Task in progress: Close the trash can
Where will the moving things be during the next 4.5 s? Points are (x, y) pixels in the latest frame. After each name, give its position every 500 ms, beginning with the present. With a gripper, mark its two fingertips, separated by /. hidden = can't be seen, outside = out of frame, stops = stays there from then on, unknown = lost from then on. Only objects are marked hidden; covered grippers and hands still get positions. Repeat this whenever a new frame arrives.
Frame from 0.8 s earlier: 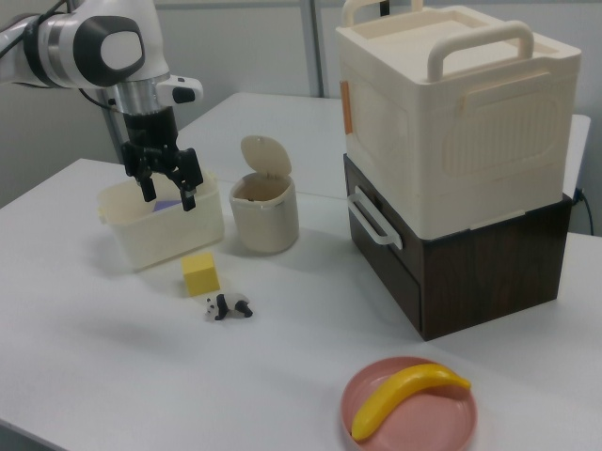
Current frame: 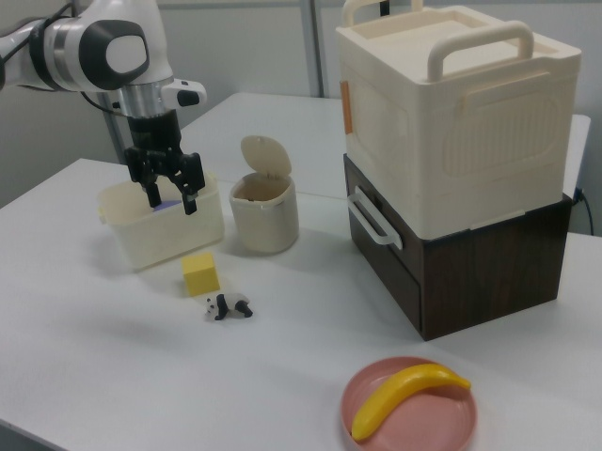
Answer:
cream trash can lid: (266, 156) (266, 156) (266, 156) (266, 156) (266, 156) (264, 165) (261, 181) (261, 186) stops
black robot gripper: (155, 206)/(191, 213) (183, 179)/(206, 185) (212, 153)/(221, 156) (233, 137)/(237, 139) (249, 129)/(253, 130) (254, 143)/(258, 145) (251, 176)/(255, 177) (227, 186)/(240, 188) (194, 187)/(222, 191) (170, 188)/(208, 194)

